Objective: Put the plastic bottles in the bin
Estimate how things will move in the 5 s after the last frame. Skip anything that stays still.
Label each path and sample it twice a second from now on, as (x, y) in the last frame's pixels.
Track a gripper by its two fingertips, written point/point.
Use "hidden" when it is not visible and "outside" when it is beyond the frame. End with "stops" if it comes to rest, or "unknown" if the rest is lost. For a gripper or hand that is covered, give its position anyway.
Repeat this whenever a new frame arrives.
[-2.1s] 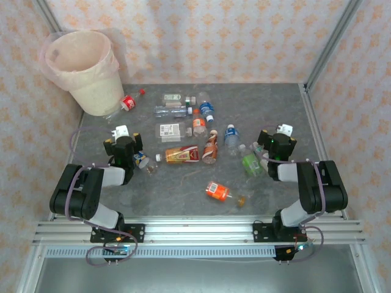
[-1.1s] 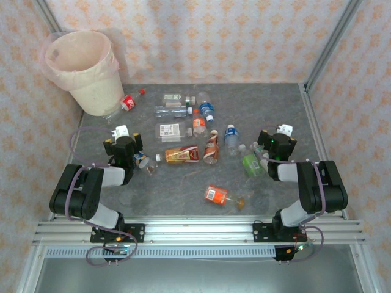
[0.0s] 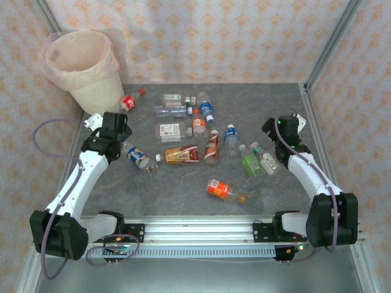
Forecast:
blue-capped Pepsi bottle: (141, 159) (141, 159) (139, 154) (121, 115) (71, 38) (63, 27) (68, 32) hidden hidden hidden hidden
cream bin with pink liner: (85, 72) (85, 72) (85, 72) (85, 72) (85, 72) (85, 72) (86, 74) (90, 76) stops
red-label cola bottle: (124, 106) (124, 106) (124, 106) (124, 106) (124, 106) (124, 106) (126, 107) (137, 114) (140, 117) stops
robot's left gripper: (100, 143)/(119, 128) (120, 160)/(136, 146) (129, 159)/(139, 150) (118, 114)/(129, 108) (65, 42)/(78, 33) (54, 29)/(66, 22) (68, 40)/(79, 34) (75, 50)/(87, 42) (78, 55)/(99, 43) (102, 56)/(125, 45) (133, 89)/(152, 77)
robot's right gripper: (271, 124)/(289, 137) (268, 120)/(285, 133) (268, 121)/(285, 134) (268, 118)/(284, 131) (268, 115)/(285, 128) (269, 115)/(285, 128) (268, 115)/(284, 129) (267, 116)/(283, 130) (266, 118)/(283, 132) (264, 141)/(282, 151) (257, 142)/(273, 145)

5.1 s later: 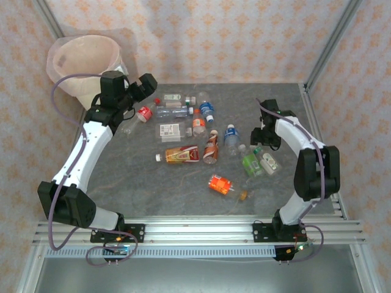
clear bottle with green neck band: (266, 159) (266, 159) (266, 154) (256, 127) (225, 109) (215, 105) (186, 94) (123, 47) (80, 30) (66, 43) hidden
robot's left gripper: (134, 92)/(152, 80) (132, 94)/(149, 82) (129, 98)/(147, 85) (151, 100)/(170, 93) (203, 112)/(221, 120) (209, 114)/(218, 119) (179, 105)/(190, 107) (121, 62)/(136, 60) (64, 37)/(78, 31) (56, 61)/(69, 57) (50, 68)/(70, 58)
robot's right gripper: (256, 143)/(270, 144) (255, 149)/(267, 147) (258, 148)/(266, 147) (259, 105)/(267, 107) (226, 92)/(232, 96) (222, 90)/(227, 94) (221, 79)/(237, 89) (240, 96)/(260, 106) (242, 96)/(262, 106) (244, 95)/(265, 105) (246, 95)/(267, 105)

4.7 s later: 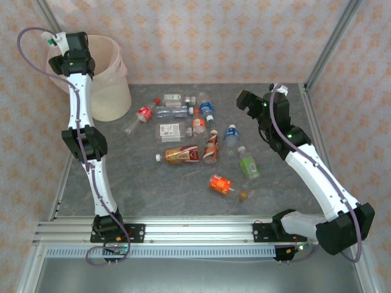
green-label bottle: (248, 164) (248, 164) (248, 164) (248, 164) (250, 163) (246, 155) (232, 138) (218, 120) (199, 122) (194, 122) (164, 103)
robot's left gripper: (53, 65)/(68, 58) (49, 65)/(71, 53) (105, 69)/(127, 58) (138, 90)/(153, 80) (140, 105)/(157, 96) (153, 110)/(170, 102) (165, 114)/(183, 108) (183, 110)/(199, 106) (186, 104)/(200, 101) (190, 105)/(196, 104) (167, 95)/(174, 93)
robot's right gripper: (245, 94)/(266, 104) (247, 99)/(268, 108) (243, 143)/(265, 147) (242, 164)/(263, 168) (246, 167)/(262, 173) (253, 155)/(263, 160) (236, 131)/(244, 133) (213, 126)/(220, 125) (193, 129)/(199, 126) (191, 130)/(198, 127) (201, 121)/(219, 114)

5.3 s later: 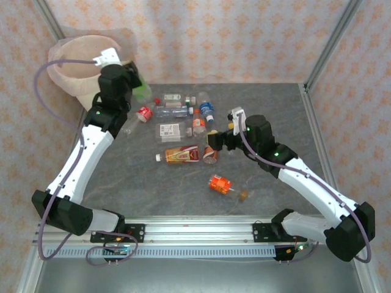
green-label bottle: (136, 84) (94, 47) (94, 49) hidden hidden hidden hidden hidden hidden hidden hidden
large orange-label bottle: (228, 187) (228, 187) (228, 187) (228, 187) (228, 187) (228, 187) (227, 185) (219, 167) (206, 134) (197, 113) (191, 104)
robot's left gripper: (120, 66)/(128, 63) (57, 18)/(65, 13) (75, 41)/(80, 36) (81, 49)/(97, 32) (91, 59)/(110, 43) (121, 106)/(138, 92) (119, 121)/(136, 106) (126, 116)/(142, 102) (139, 110)/(155, 100) (169, 110)/(185, 112) (174, 98)/(194, 104)
robot's right gripper: (210, 134)/(229, 126) (212, 148)/(231, 138) (214, 151)/(231, 139) (215, 161)/(230, 146) (216, 182)/(225, 163) (212, 191)/(218, 174) (211, 184)/(216, 174) (203, 162)/(210, 152) (200, 120)/(211, 116) (196, 79)/(205, 81) (184, 72)/(191, 74)

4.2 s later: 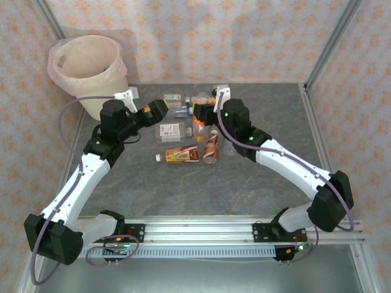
large orange-label bottle: (200, 118) (195, 109) (189, 101) (179, 90) (153, 73) (126, 56) (99, 42) (84, 39) hidden hidden hidden
robot's left gripper: (149, 109)/(165, 103) (179, 105)/(195, 109) (177, 99)/(192, 104) (180, 101)/(190, 105) (162, 99)/(173, 100) (130, 82)/(142, 79) (99, 56)/(112, 51) (81, 56)/(93, 51) (75, 56)/(93, 45) (83, 62)/(104, 51) (119, 74)/(140, 64)
robot's right gripper: (197, 103)/(208, 101) (190, 75)/(198, 77) (184, 71)/(190, 74) (179, 71)/(192, 76) (193, 76)/(211, 79) (205, 100)/(226, 102) (212, 97)/(234, 99) (216, 99)/(239, 102) (217, 98)/(240, 102) (219, 101)/(242, 105) (224, 127)/(245, 131)

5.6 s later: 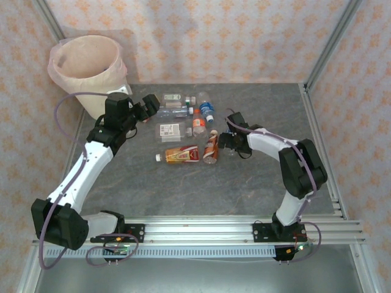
blue-label water bottle: (232, 140) (223, 134) (215, 128) (207, 123) (199, 123) (190, 123) (184, 123) hidden hidden hidden hidden
robot's left gripper: (135, 109)/(154, 99) (135, 113)/(154, 104) (144, 114)/(162, 105) (166, 107)/(181, 100) (182, 105)/(192, 102) (185, 105)/(190, 103) (172, 102)/(178, 101) (118, 62)/(125, 58) (68, 32)/(74, 26) (48, 44)/(62, 30) (53, 52)/(73, 35)
robot's right gripper: (224, 144)/(242, 147) (226, 142)/(239, 145) (225, 132)/(237, 133) (198, 130)/(207, 127) (185, 130)/(193, 125) (184, 133)/(192, 127) (189, 123)/(207, 114) (211, 111)/(234, 111) (215, 109)/(238, 111) (215, 111)/(238, 112) (220, 111)/(243, 115)

